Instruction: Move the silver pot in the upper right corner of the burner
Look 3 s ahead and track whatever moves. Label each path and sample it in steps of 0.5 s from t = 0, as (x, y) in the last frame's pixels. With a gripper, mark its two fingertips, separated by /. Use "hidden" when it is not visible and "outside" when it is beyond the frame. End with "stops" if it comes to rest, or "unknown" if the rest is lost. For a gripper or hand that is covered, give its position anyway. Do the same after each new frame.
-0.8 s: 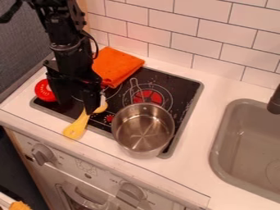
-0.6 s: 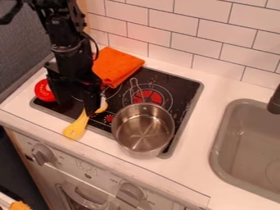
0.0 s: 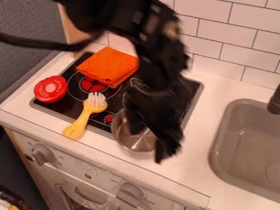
silver pot: (143, 129) (142, 130) (144, 132) (146, 132) (158, 107) (166, 88) (167, 89)
black gripper: (133, 133)/(158, 162) (141, 151)/(161, 177) (149, 152)/(162, 173) (158, 151)/(165, 165) (172, 120)/(179, 131) (181, 101)/(187, 110) (182, 103)/(187, 111)

